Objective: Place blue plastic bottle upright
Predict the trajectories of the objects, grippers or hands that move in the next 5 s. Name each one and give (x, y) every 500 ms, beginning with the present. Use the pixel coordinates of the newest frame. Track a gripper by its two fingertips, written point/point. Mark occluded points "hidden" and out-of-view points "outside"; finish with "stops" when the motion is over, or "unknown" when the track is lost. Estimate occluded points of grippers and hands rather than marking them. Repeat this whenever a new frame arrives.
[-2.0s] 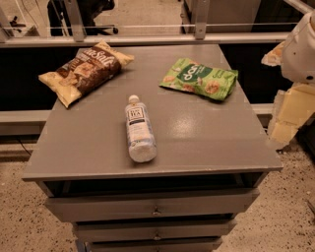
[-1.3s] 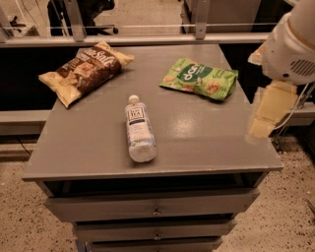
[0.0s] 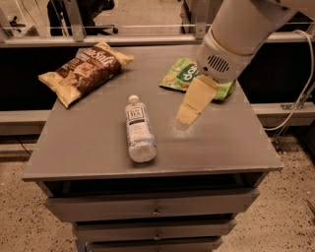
clear plastic bottle with blue-white label: (140, 130) (140, 130) (140, 130) (140, 130) (140, 130) (140, 130) (140, 130) (144, 123) (149, 105) (153, 84) (146, 68)
robot gripper: (180, 128)/(208, 61) (147, 128)/(180, 68) (113, 129)/(161, 81) (89, 131)/(153, 94) (85, 131)/(155, 102) (103, 132)/(155, 111) (122, 133)/(154, 120) (130, 126)/(155, 114) (132, 108)/(158, 95) (133, 86)/(154, 74) (123, 67)/(139, 54)

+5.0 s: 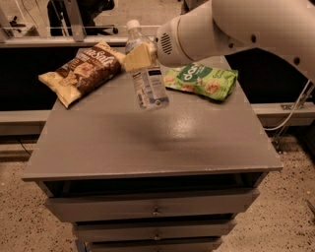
clear plastic bottle with blue-white label: (146, 68) (141, 58) (138, 57) (133, 58) (129, 64) (126, 68) (127, 70) (133, 79) (139, 88) (141, 96) (141, 99)
robot gripper: (123, 67)/(139, 54) (119, 54)/(135, 43) (116, 55)/(131, 43) (111, 58)/(128, 44) (109, 65)/(130, 48) (107, 71)/(131, 51) (108, 74)/(131, 53) (115, 84)/(137, 61) (123, 93)/(144, 70) (125, 100)/(147, 78) (131, 108)/(157, 76)

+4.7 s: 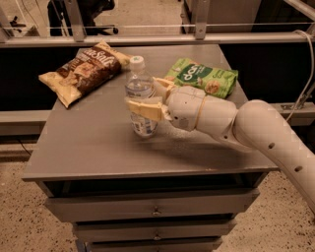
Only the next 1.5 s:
robot gripper: (125, 102)/(148, 81) (133, 110)/(162, 73) (141, 119)/(175, 66) (146, 124)/(185, 61)

